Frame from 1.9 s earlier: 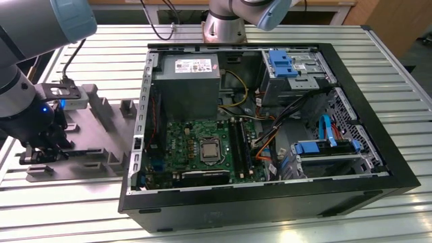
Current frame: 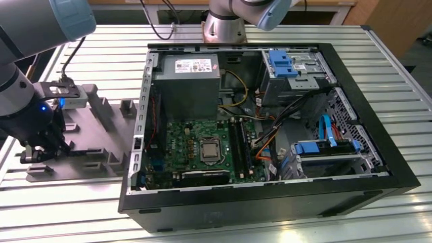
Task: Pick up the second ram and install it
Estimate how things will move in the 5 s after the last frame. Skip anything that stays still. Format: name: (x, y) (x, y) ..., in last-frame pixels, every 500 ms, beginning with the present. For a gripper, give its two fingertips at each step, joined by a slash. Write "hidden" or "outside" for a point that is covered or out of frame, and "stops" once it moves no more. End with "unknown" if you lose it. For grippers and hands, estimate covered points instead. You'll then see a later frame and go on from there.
gripper: (68, 151)/(66, 158) (68, 153)/(67, 156) (67, 154)/(67, 155) (67, 154)/(67, 155) (67, 154)/(67, 155) (66, 153)/(66, 154) (65, 152)/(65, 153) (64, 151)/(64, 152) stops

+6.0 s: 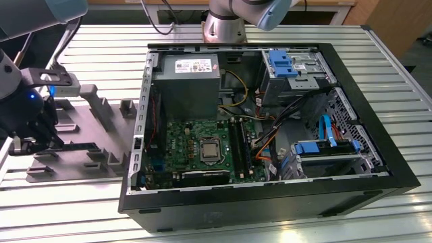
dark RAM stick: (65, 148) (65, 147) (64, 146) (64, 145) (63, 144) (62, 144) (61, 143) (60, 142) stops
gripper: (60, 148)/(60, 149) (60, 147)/(59, 148) (59, 147)/(59, 147) (58, 146)/(58, 147) (57, 145)/(57, 146) (56, 144)/(56, 145) (55, 143)/(55, 144) (54, 143)/(54, 143) (53, 142)/(53, 142) stops

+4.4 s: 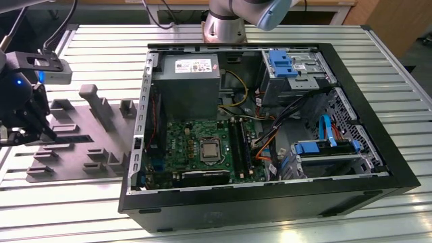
dark RAM stick: (59, 140) (58, 139) (58, 139) (57, 137) (56, 136) (55, 135) (54, 134) (53, 133) (51, 132) stops
gripper: (53, 141)/(53, 142) (52, 140)/(52, 141) (51, 139)/(51, 140) (50, 138)/(50, 139) (49, 137)/(49, 138) (48, 136)/(48, 137) (47, 135)/(47, 136) (46, 134)/(45, 135) (45, 133)/(44, 134) stops

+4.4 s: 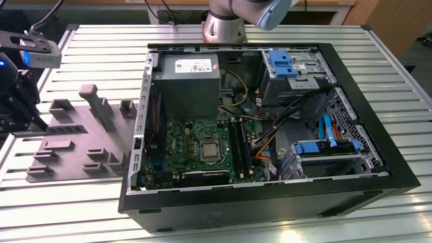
dark RAM stick: (51, 131) (50, 130) (49, 128) (47, 127) (46, 126) (44, 124) (43, 122) (42, 121) (41, 120) stops
gripper: (44, 132)/(44, 133) (43, 131)/(42, 132) (41, 130)/(41, 130) (40, 128)/(40, 129) (39, 127)/(38, 127) (37, 125)/(37, 126) (36, 124)/(36, 125) (35, 122)/(34, 123) (33, 121)/(33, 122) (32, 119)/(31, 120) (30, 118)/(30, 118)

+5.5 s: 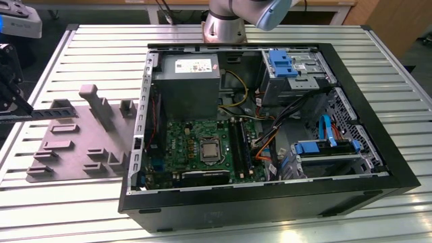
dark RAM stick: (38, 115) (37, 114) (35, 112) (34, 110) (33, 109) (32, 107) (31, 106) (30, 104) (28, 102) (27, 100) (25, 98)
gripper: (29, 116)/(29, 117) (28, 115)/(27, 116) (26, 114)/(26, 114) (25, 112)/(24, 113) (23, 110)/(23, 111) (22, 109)/(21, 109) (20, 107)/(20, 108) (18, 105)/(18, 106) (17, 103)/(16, 104) (15, 101)/(14, 102) (13, 99)/(13, 100)

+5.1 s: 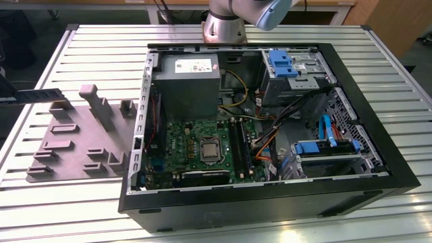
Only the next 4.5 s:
dark RAM stick: (25, 97) (23, 95) (22, 93) (21, 92) (21, 91) (20, 90) (20, 90) (23, 90) (25, 90) (28, 90)
gripper: (13, 99)/(12, 100) (11, 97)/(11, 98) (9, 95)/(9, 96) (8, 94)/(7, 94) (7, 92)/(6, 93) (6, 92)/(6, 93) (7, 92)/(7, 93) (10, 92)/(10, 93) (13, 92)/(12, 93) (17, 92)/(16, 92)

